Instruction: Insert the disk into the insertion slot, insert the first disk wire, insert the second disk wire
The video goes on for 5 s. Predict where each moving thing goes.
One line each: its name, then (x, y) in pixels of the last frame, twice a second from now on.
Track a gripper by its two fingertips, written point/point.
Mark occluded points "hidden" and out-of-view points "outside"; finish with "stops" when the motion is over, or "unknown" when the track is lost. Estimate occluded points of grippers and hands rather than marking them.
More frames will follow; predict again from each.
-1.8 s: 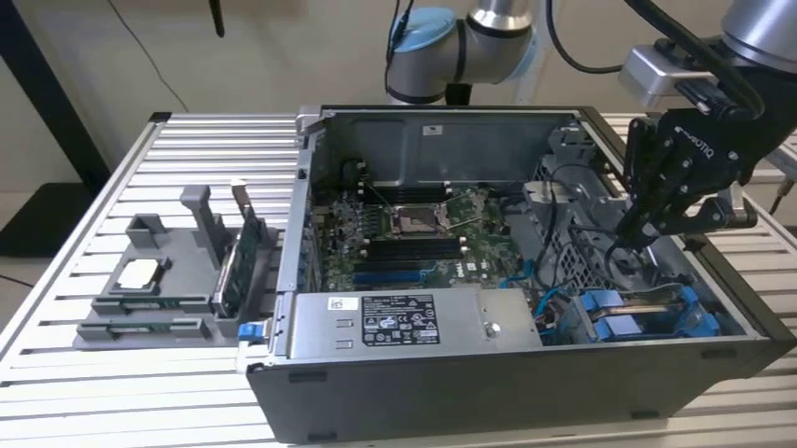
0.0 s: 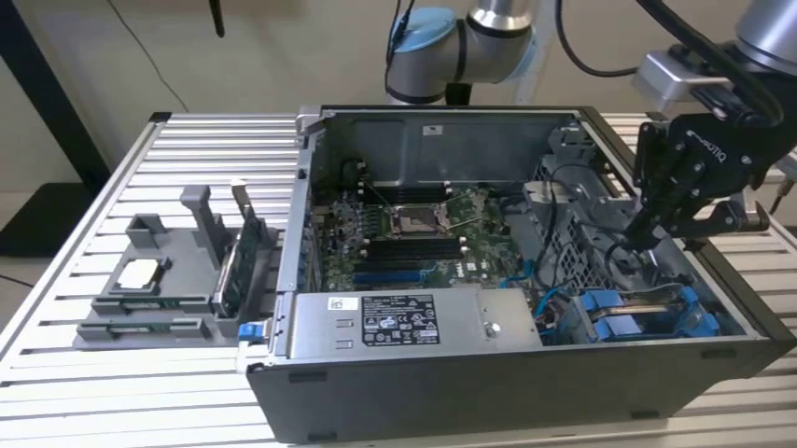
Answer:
black disk cable with connector: (593, 227) (595, 226) (596, 225) (598, 225) (600, 226) (603, 227) (606, 229) (611, 231) (616, 232) stops
gripper: (636, 237)/(641, 245) (639, 238)/(644, 245) (639, 238)/(645, 246) (641, 240)/(646, 247) (642, 243)/(647, 251) (644, 248)/(649, 256) (647, 254)/(652, 262) (651, 261)/(656, 268) (655, 267)/(661, 275) (659, 273)/(664, 281) (659, 273)/(665, 281)

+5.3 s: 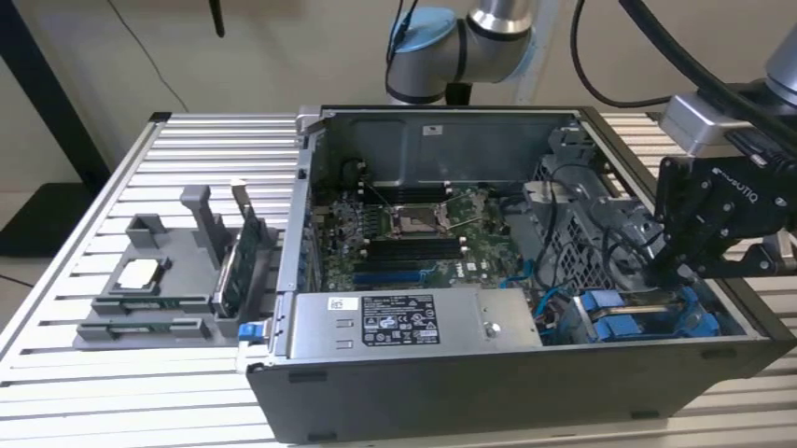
gripper: (659, 274)/(665, 282) (663, 280)/(670, 288) (667, 285)/(674, 293) (670, 289)/(677, 297) (670, 289)/(677, 297) (670, 289)/(677, 297) (670, 289)/(677, 297) (671, 289)/(678, 297) (669, 288)/(675, 296) (662, 282)/(668, 290) (661, 282)/(667, 289)

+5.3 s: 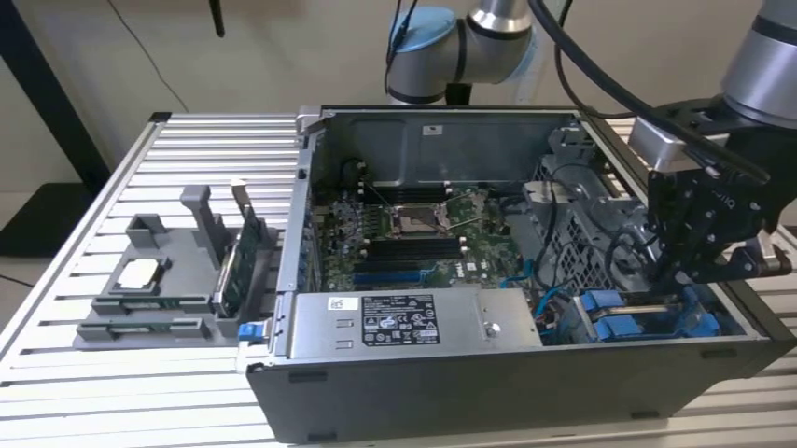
gripper: (661, 282)/(667, 290) (660, 281)/(666, 288) (660, 281)/(666, 288) (660, 282)/(666, 289) (659, 282)/(666, 289) (657, 285)/(663, 292) (656, 285)/(662, 293) (660, 275)/(671, 288) (665, 269)/(676, 282) (668, 264)/(680, 277) (669, 263)/(681, 276)

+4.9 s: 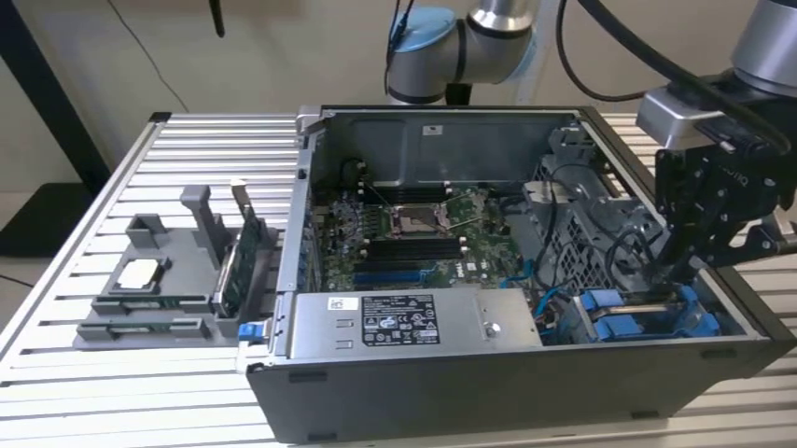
gripper: (669, 263)/(681, 276) (669, 263)/(681, 276) (669, 262)/(681, 276) (668, 262)/(680, 276) (666, 262)/(678, 275) (665, 262)/(677, 275) (665, 262)/(677, 275) (665, 262)/(677, 275) (669, 262)/(681, 275) (672, 260)/(684, 273) (680, 251)/(692, 265)

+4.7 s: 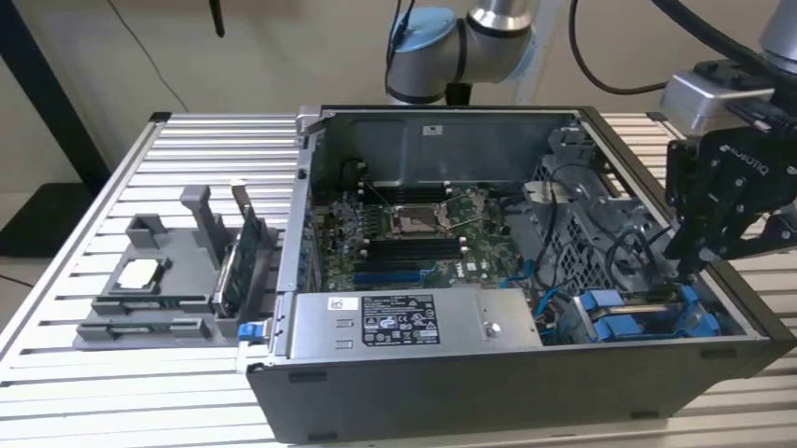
gripper: (675, 257)/(687, 271) (684, 246)/(697, 259) (694, 234)/(707, 247) (695, 233)/(708, 246) (695, 232)/(709, 244) (700, 230)/(714, 242) stops

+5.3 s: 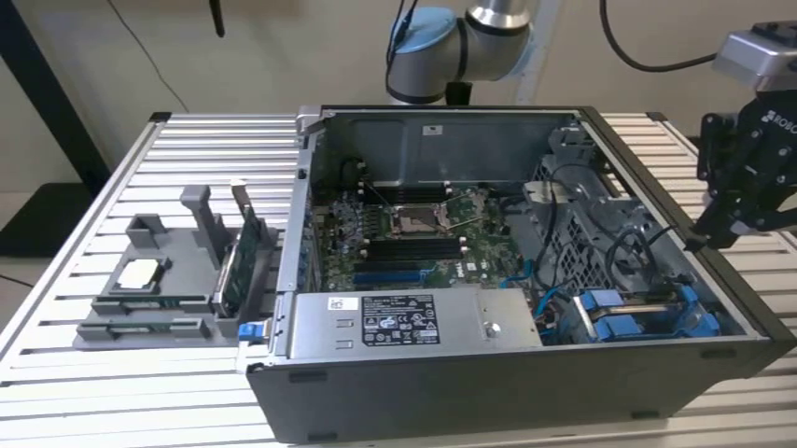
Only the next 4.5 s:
gripper: (703, 233)/(717, 245) (700, 229)/(713, 241) (698, 229)/(710, 242) (695, 231)/(706, 244) (691, 233)/(702, 246) (689, 237)/(697, 246) stops

